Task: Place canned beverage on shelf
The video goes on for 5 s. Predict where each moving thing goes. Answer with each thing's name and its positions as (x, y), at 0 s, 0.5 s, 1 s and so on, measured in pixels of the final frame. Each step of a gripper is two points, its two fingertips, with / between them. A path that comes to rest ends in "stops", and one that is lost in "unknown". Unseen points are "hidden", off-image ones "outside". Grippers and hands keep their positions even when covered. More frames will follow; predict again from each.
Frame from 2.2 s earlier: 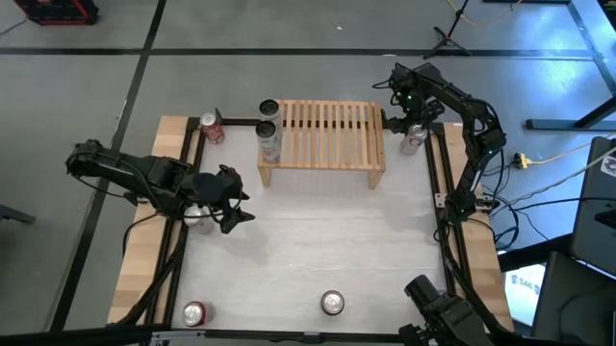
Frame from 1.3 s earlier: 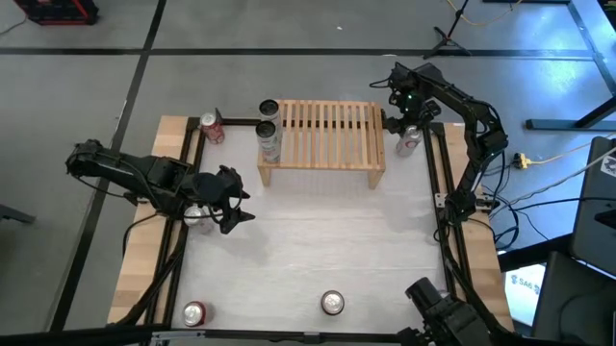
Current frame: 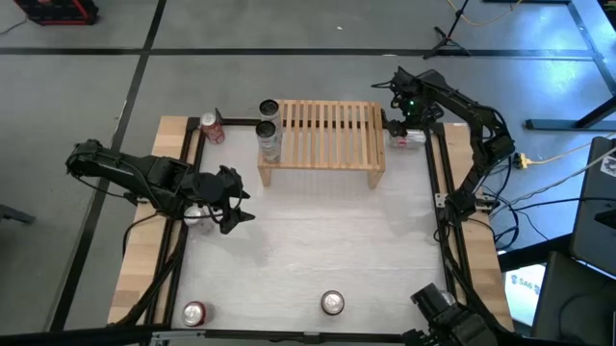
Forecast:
silver and red beverage can: (407, 138) (407, 139) (407, 140) (407, 141) (407, 142) (407, 143) (408, 143) (408, 143) (413, 161) (418, 179) (418, 180)
robot's right gripper: (403, 137)/(419, 131) (400, 135)/(414, 128) (405, 142)/(415, 132) (405, 144)/(414, 132) (405, 144)/(415, 133) (401, 133)/(417, 128) (404, 131)/(413, 129) (404, 130)/(410, 129) (406, 148)/(412, 147) (415, 162)/(421, 160) (412, 168)/(418, 167)

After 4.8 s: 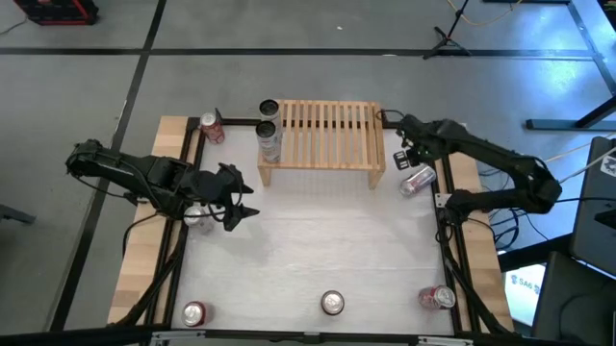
silver and red beverage can: (418, 180) hidden hidden (415, 207) (415, 207) (412, 206) (408, 203) (378, 210) (355, 212) (342, 216) (330, 220)
robot's left gripper: (254, 193)/(259, 212) (256, 193)/(260, 212) (256, 193)/(260, 212) (258, 192)/(263, 211) (259, 196)/(263, 214) (261, 195)/(265, 213) (261, 195)/(265, 212) (263, 195)/(267, 213) (287, 208)/(292, 224) (290, 230)/(296, 246) (284, 228)/(290, 243)
robot's right gripper: (414, 160)/(420, 159) (413, 176)/(420, 175) (411, 199)/(416, 195) (414, 205)/(416, 198) (422, 206)/(419, 185) (418, 214)/(412, 192) (413, 214)/(410, 199) (375, 217)/(376, 200) (348, 220)/(352, 203) (339, 231)/(343, 214) (320, 228)/(326, 213)

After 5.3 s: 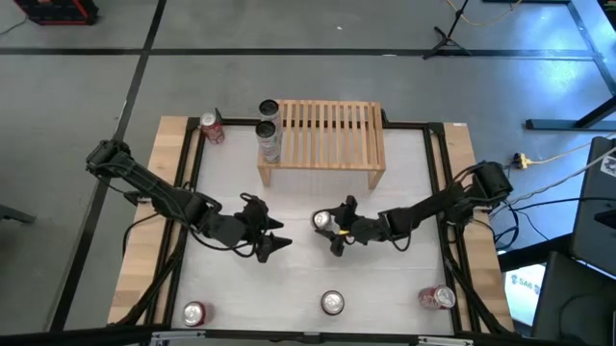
silver and red beverage can: (323, 222) (323, 224) (322, 226) (321, 226) (317, 229) (317, 230) (315, 230) (312, 231) stops
robot's left gripper: (284, 226)/(292, 241) (285, 225)/(293, 241) (298, 233)/(309, 247) (300, 229)/(314, 239) (283, 225)/(299, 233) (294, 237)/(307, 249) (293, 228)/(308, 239) (289, 228)/(301, 242) (292, 231)/(299, 249) (283, 246)/(289, 264) (282, 249)/(287, 267)
robot's right gripper: (316, 229)/(322, 215) (315, 237)/(321, 215) (340, 229)/(346, 208) (329, 220)/(340, 200) (327, 241)/(334, 219) (330, 218)/(341, 198) (323, 227)/(333, 207) (327, 246)/(332, 224) (320, 249)/(323, 226) (312, 246)/(316, 224) (302, 242)/(308, 223)

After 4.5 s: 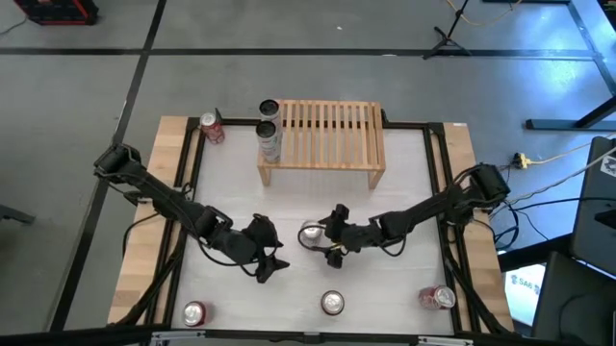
silver and red beverage can: (311, 232) (309, 233) (303, 188) (297, 149) (295, 133) stops
robot's left gripper: (283, 246)/(289, 264) (282, 249)/(287, 267) (260, 224)/(261, 241) (255, 206)/(257, 225) (255, 201)/(258, 220) (255, 201)/(258, 220) (255, 201)/(258, 220) (255, 201)/(258, 220) (249, 193)/(251, 215) (204, 189)/(212, 208) (188, 207)/(203, 220)
robot's right gripper: (312, 246)/(316, 224) (302, 242)/(308, 223) (290, 228)/(295, 210) (291, 143)/(304, 131) (289, 133)/(302, 124) (289, 132)/(302, 123) (285, 134)/(302, 122) (285, 124)/(302, 110) (296, 129)/(310, 109) (310, 195)/(316, 167) (311, 226)/(317, 200)

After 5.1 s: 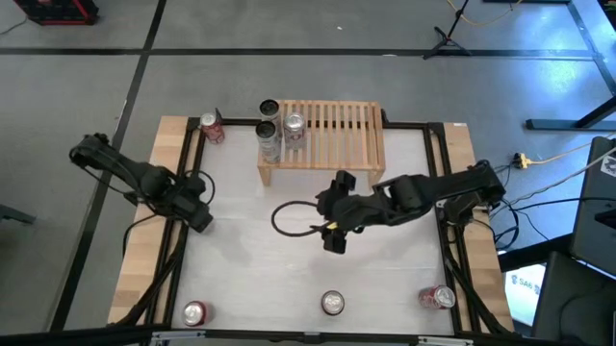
silver and red beverage can: hidden hidden hidden hidden (220, 240) (260, 253) hidden hidden hidden (291, 260) (291, 260)
robot's left gripper: (186, 207)/(202, 220) (187, 205)/(205, 217) (187, 210)/(204, 221) (195, 219)/(210, 232) (214, 228)/(217, 244) (260, 237)/(256, 256) (294, 247)/(283, 263) (297, 252)/(283, 269) (292, 246)/(282, 269) (269, 254)/(269, 280) (271, 267)/(276, 290)
robot's right gripper: (311, 226)/(317, 200) (312, 231)/(318, 205) (312, 232)/(318, 206) (314, 232)/(319, 207) (322, 248)/(327, 222) (348, 268)/(355, 244) (353, 279)/(359, 256) (352, 279)/(358, 256) (349, 278)/(355, 254) (331, 267)/(334, 243) (309, 275)/(308, 252)

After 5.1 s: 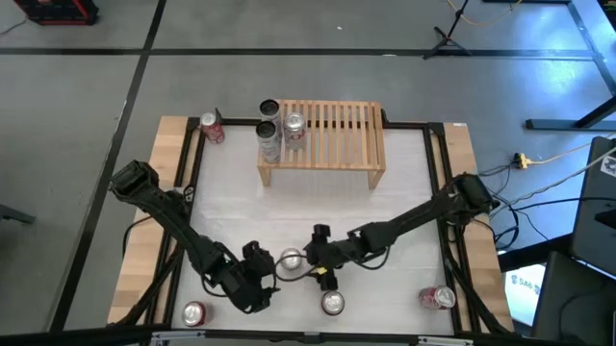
silver and red beverage can: (291, 260) (290, 259) (290, 259) (289, 261) (288, 262) (289, 217) (290, 161) (290, 149) stops
robot's left gripper: (275, 267)/(279, 289) (276, 247)/(284, 268) (273, 248)/(280, 268) (275, 249)/(283, 269) (274, 250)/(282, 270) (252, 244)/(256, 266) (239, 227)/(236, 251) stops
robot's right gripper: (305, 274)/(304, 251) (297, 273)/(295, 250) (299, 276)/(298, 254) (294, 274)/(293, 252) (289, 274)/(287, 256) (278, 251)/(280, 233) (286, 170)/(298, 156) (285, 156)/(298, 146) (285, 153)/(298, 143) (281, 152)/(301, 137) (281, 146)/(299, 131)

